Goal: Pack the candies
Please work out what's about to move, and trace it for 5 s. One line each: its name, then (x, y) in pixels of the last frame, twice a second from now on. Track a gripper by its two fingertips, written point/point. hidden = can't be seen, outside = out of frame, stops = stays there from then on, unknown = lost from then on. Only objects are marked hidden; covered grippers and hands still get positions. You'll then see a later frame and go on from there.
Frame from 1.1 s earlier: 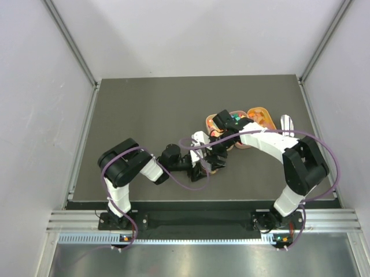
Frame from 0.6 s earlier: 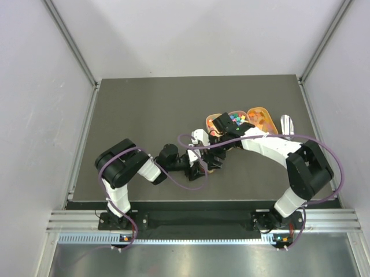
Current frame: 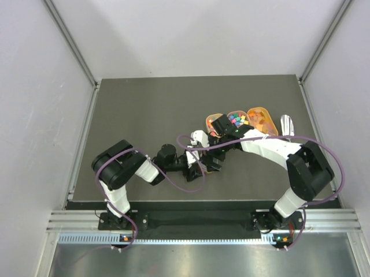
candy jar with silver lid: (208, 164) (208, 165) (217, 158) (218, 158) (220, 157) (222, 159) stops
robot's left gripper: (201, 159)/(205, 174) (202, 161)/(205, 179) (209, 158)/(212, 175) (208, 154)/(213, 171) (213, 151)/(217, 168) (220, 155)/(223, 170) stops
robot's right gripper: (207, 171)/(209, 153) (212, 172)/(211, 153) (224, 162)/(218, 144) (224, 159)/(216, 141) (236, 156)/(225, 138) (237, 157)/(225, 141) (238, 160)/(226, 143) (232, 164)/(219, 149) (230, 165)/(217, 150) (229, 165)/(218, 153) (228, 166)/(218, 153)

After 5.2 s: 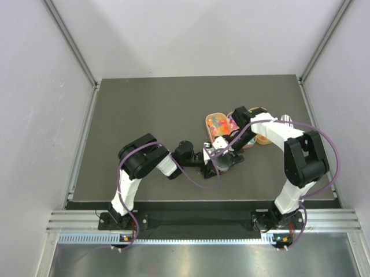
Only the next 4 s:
candy jar with silver lid: (222, 161) (220, 161) (218, 161) (217, 161) (215, 161) (213, 162) stops
robot's left gripper: (221, 157)/(223, 173) (220, 157)/(222, 173) (218, 156)/(220, 172) (218, 156)/(220, 172) (216, 156)/(219, 172) (212, 156)/(215, 173) (205, 158)/(207, 175) (177, 127)/(188, 142) (135, 104)/(154, 109)
robot's right gripper: (228, 166)/(218, 153) (225, 165)/(217, 152) (223, 165)/(217, 152) (221, 166)/(218, 151) (220, 165)/(216, 151) (217, 168)/(210, 151) (221, 163)/(214, 146) (237, 135)/(244, 117) (273, 104)/(296, 100)

